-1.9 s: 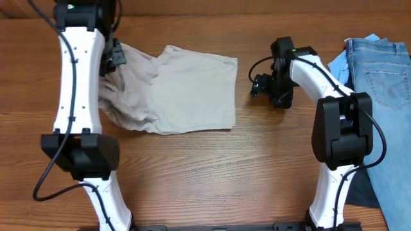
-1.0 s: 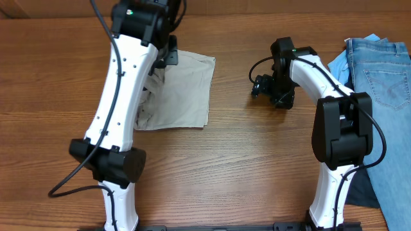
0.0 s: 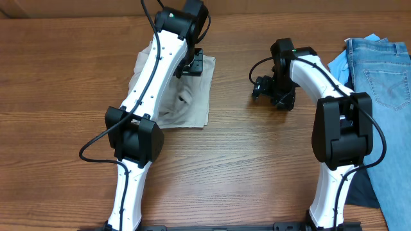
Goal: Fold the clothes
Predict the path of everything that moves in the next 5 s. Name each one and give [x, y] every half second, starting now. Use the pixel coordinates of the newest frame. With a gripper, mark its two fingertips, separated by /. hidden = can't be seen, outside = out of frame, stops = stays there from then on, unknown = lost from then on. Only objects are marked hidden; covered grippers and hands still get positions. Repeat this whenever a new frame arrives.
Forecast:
beige shorts: [172, 89] [178, 89] [178, 89] [178, 89] [178, 89] [178, 89] [178, 89] [180, 89] [192, 91] [205, 93] [206, 93]
robot's left gripper: [175, 74]/[194, 74] [166, 70]/[187, 69] [144, 84]/[154, 82] [145, 95]/[160, 91] [143, 95]/[162, 90] [143, 95]/[162, 90] [143, 95]/[162, 90] [144, 95]/[162, 90] [144, 93]/[162, 89] [144, 92]/[162, 87] [154, 83]/[154, 83]
robot's right gripper: [255, 99]/[278, 108] [256, 100]/[278, 109] [233, 73]/[242, 78] [205, 81]/[217, 86] [207, 87]/[218, 92] [199, 92]/[211, 96] [202, 92]/[208, 94] [208, 93]/[208, 94] [228, 95]/[228, 95] [242, 99]/[260, 101] [238, 57]/[238, 57]

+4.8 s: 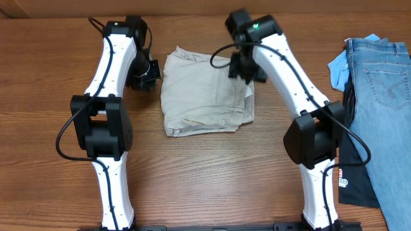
robot's left gripper: [152, 91]/[154, 90] [172, 74]/[172, 74] [196, 103]/[196, 103] [194, 128]/[194, 128] [189, 129]/[189, 129] [184, 71]/[184, 71] [189, 79]/[189, 79] [188, 76]/[188, 76] [173, 65]/[173, 65] [168, 74]/[168, 74] [196, 112]/[196, 112]
robot's right gripper: [236, 74]/[253, 76] [239, 42]/[239, 42] [220, 62]/[220, 62] [221, 70]/[221, 70] [246, 65]/[246, 65] [242, 63]/[242, 64] [216, 87]/[216, 87] [217, 115]/[217, 115] [234, 111]/[234, 111] [237, 66]/[243, 69] [233, 55]/[237, 57]

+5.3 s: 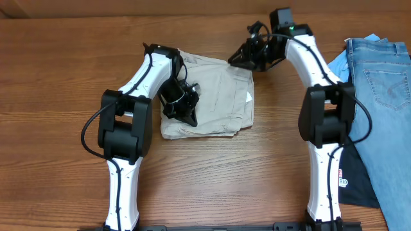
beige shorts: [205, 96] [205, 96] [205, 96] [205, 96] [206, 96] [206, 96] [200, 86] [133, 65] [64, 76] [74, 60] [85, 47]
robot's left gripper: [196, 125]/[196, 125] [196, 132]/[196, 132] [184, 106]/[199, 108] [141, 92]/[168, 86] [153, 97]/[177, 91] [176, 96]/[177, 96] [169, 83]/[169, 83] [106, 80]/[106, 80] [49, 105]/[49, 104] [69, 88]/[69, 87] [82, 78]/[82, 78]
robot's right gripper: [229, 63]/[231, 65] [231, 73]/[232, 74] [262, 33]/[280, 50] [302, 8]/[329, 26] outside/[359, 17] [317, 13]/[349, 31] [309, 27]/[341, 43] [307, 32]/[339, 48] [307, 32]/[338, 48] [302, 33]/[335, 48] [297, 34]/[329, 48]

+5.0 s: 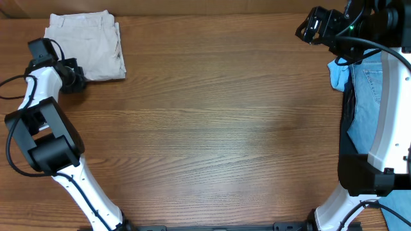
beige shorts: [85, 47] [77, 53] [83, 46] [80, 46] stops
robot's left gripper: [82, 78]/[82, 78] [72, 82]/[72, 82] [87, 74]/[87, 74] [79, 72]/[79, 72] [78, 72]/[78, 70] [77, 69]/[77, 62] [85, 78]/[86, 64] [65, 76]/[67, 61] [30, 56]/[54, 26] [59, 92]/[100, 84] [100, 132]/[137, 136]
robot's right gripper: [297, 34]/[329, 48] [296, 34]/[329, 48] [296, 34]/[328, 48] [295, 38]/[327, 52] [294, 38]/[327, 52] [289, 39]/[322, 52] [288, 39]/[321, 52] [288, 39]/[321, 52] [301, 39]/[336, 53] [327, 98]/[366, 105] [301, 122]/[334, 128]

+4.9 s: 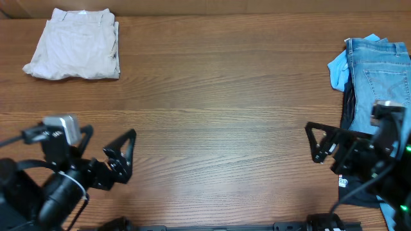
robot's left gripper: [94, 128]/[133, 131] [109, 134]/[140, 134] [110, 132]/[140, 130] stops
robot's right gripper: [306, 124]/[340, 130] [292, 108]/[322, 117] [285, 102]/[313, 113] [280, 101]/[307, 110] [275, 102]/[301, 111] [289, 104]/[318, 112] [309, 113]/[340, 118] [302, 119]/[331, 120] [307, 122]/[335, 123] [311, 123]/[340, 126] [313, 124]/[341, 129]

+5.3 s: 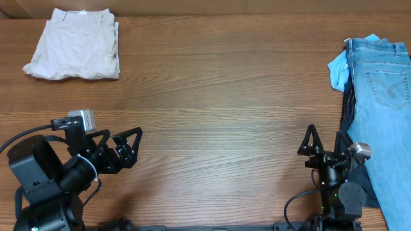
robot's left gripper: [110, 132]/[139, 130] [110, 132]/[139, 130] [111, 134]/[140, 131] [118, 136]/[150, 137] [127, 125]/[160, 134] [125, 132]/[157, 138] [120, 134]/[153, 138] [116, 134]/[150, 138] [113, 134]/[148, 137] stops

